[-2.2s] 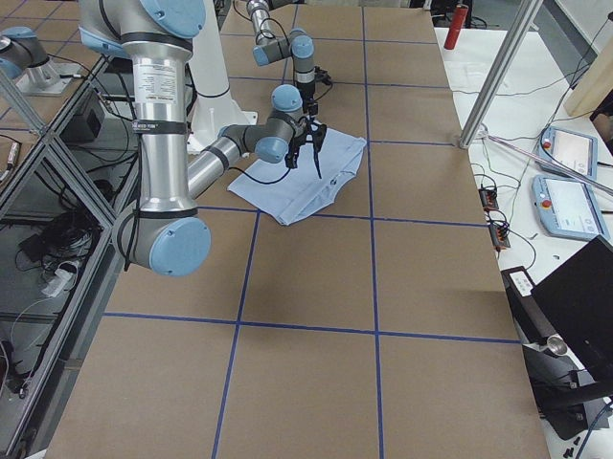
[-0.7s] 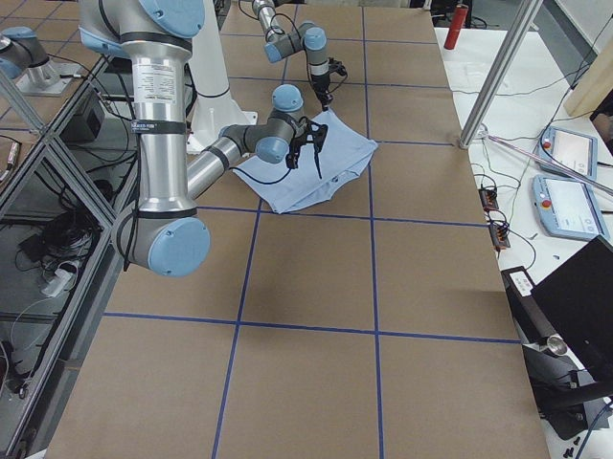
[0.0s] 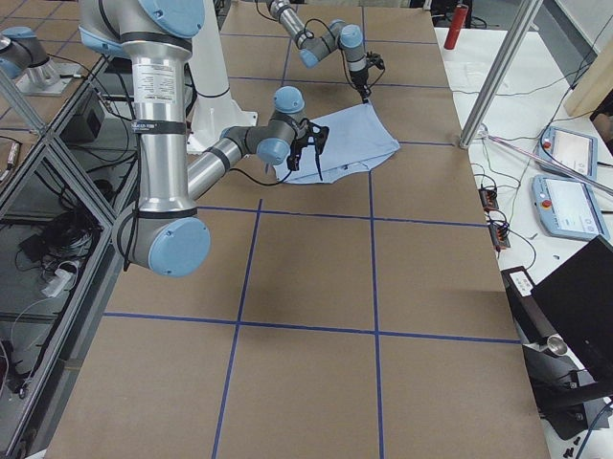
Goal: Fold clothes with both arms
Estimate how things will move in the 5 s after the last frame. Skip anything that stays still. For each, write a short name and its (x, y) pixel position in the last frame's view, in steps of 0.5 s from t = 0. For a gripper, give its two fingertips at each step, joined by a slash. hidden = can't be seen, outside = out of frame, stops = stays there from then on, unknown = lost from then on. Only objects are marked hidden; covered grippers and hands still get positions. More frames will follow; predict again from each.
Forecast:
light blue shirt: (335, 146) (345, 143) stops
robot's left gripper: (363, 103)/(363, 103) (391, 108)/(391, 108) (402, 114)/(402, 114) (405, 107)/(408, 112) (392, 92)/(395, 102) (380, 80)/(380, 90) (372, 78)/(372, 87) (371, 79)/(370, 88) stops
robot's right gripper: (305, 147)/(297, 169) (305, 148)/(297, 169) (306, 149)/(298, 170) (313, 149)/(306, 169) (314, 140)/(310, 158) (311, 132)/(312, 149) (304, 134)/(309, 149) (295, 137)/(301, 151) (290, 140)/(297, 152) (287, 147)/(292, 153) (286, 150)/(290, 154)

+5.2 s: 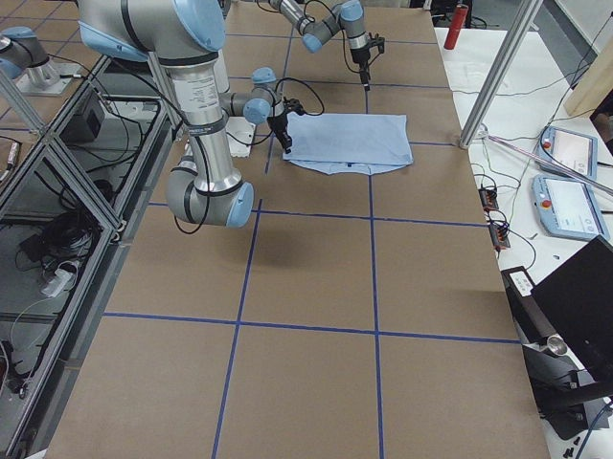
robot's right gripper: (286, 150)/(289, 153) (289, 151)/(289, 151) (294, 148)/(294, 148) (294, 164)/(294, 164) (283, 178)/(283, 178) (292, 164)/(292, 174) (319, 144)/(319, 160) (355, 154)/(359, 169) (367, 159)/(372, 173) (369, 166)/(375, 179) (377, 173)/(384, 186)

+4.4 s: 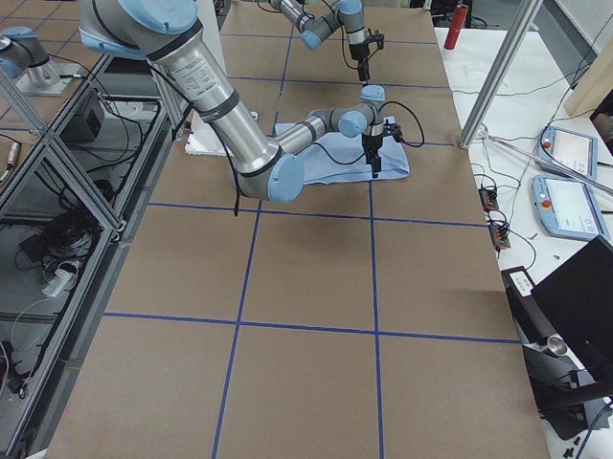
robot's left gripper: (367, 81)/(366, 89) (368, 80)/(366, 89) (368, 81)/(366, 89) (365, 81)/(364, 88) (335, 90)/(342, 95) (294, 112)/(303, 118) (277, 119)/(286, 128) (275, 123)/(283, 131) (276, 124)/(284, 132) stops
robot's right gripper: (368, 164)/(374, 177) (374, 170)/(381, 183) (381, 178)/(388, 192) (382, 164)/(390, 179) (366, 151)/(373, 168) (350, 144)/(354, 163) stops

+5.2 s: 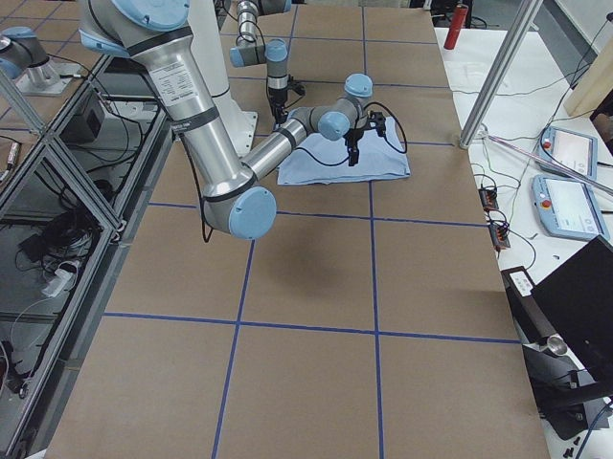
robot's left gripper: (279, 128)/(282, 131) (280, 129)/(281, 130) (280, 127)/(281, 127) (280, 127)/(280, 127) (279, 127)/(279, 127) (279, 127)/(279, 127) (278, 126)/(279, 126) (278, 126)/(279, 126) (278, 126)/(278, 126) (278, 124)/(279, 125) (276, 113)/(277, 114)
robot's right gripper: (347, 146)/(351, 165) (347, 148)/(350, 167) (338, 148)/(336, 167) (312, 150)/(304, 166) (296, 158)/(287, 174) (292, 164)/(283, 179) (290, 167)/(281, 182) (288, 171)/(283, 180) (286, 175)/(285, 176) (286, 170)/(285, 171) (282, 162)/(282, 163)

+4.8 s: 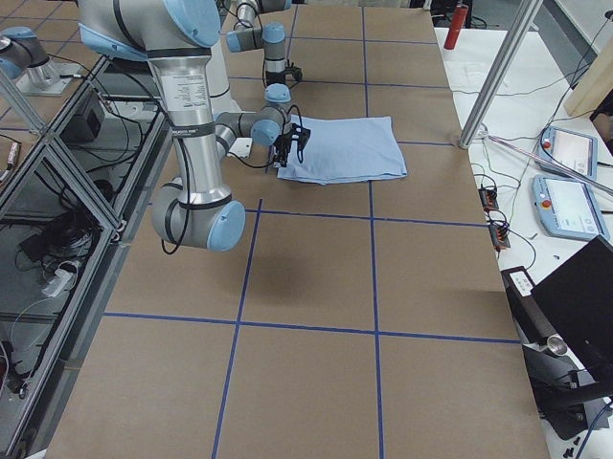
light blue shirt: (339, 150) (332, 146) (325, 144) (330, 145) (338, 147) (347, 148) stops
robot's left gripper: (278, 119)/(278, 119) (273, 105)/(274, 105) (264, 100)/(264, 100) (277, 98)/(277, 99) (313, 99)/(314, 99) (358, 112)/(359, 113) (382, 104)/(386, 108) (382, 85)/(387, 92) (378, 63)/(381, 69) (376, 57)/(378, 63) (376, 57)/(378, 62)
robot's right gripper: (285, 166)/(284, 167) (275, 153)/(274, 154) (263, 142)/(262, 143) (280, 145)/(280, 146) (320, 146)/(320, 147) (359, 152)/(359, 153) (388, 151)/(384, 159) (385, 134)/(378, 150) (364, 146)/(361, 160) (362, 158)/(365, 171) (371, 168)/(375, 181)

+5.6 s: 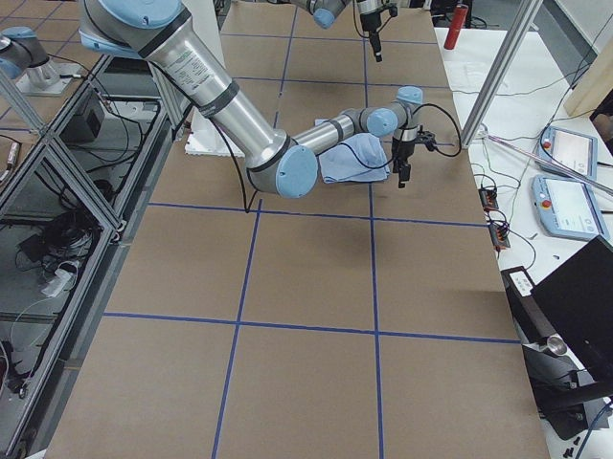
robot's left gripper: (377, 57)/(379, 62) (384, 46)/(384, 54) (392, 19)/(389, 30) outside/(380, 2) outside/(359, 0) outside/(352, 2) outside/(346, 0) outside/(344, 2) stops
robot's right gripper: (394, 174)/(399, 188) (418, 182)/(424, 200) (421, 238)/(429, 265) (376, 294)/(380, 329) (342, 313)/(341, 350) (335, 287)/(330, 323) (332, 285)/(323, 319) (335, 295)/(329, 330) (341, 296)/(335, 331) (345, 284)/(340, 317) (344, 283)/(339, 315)

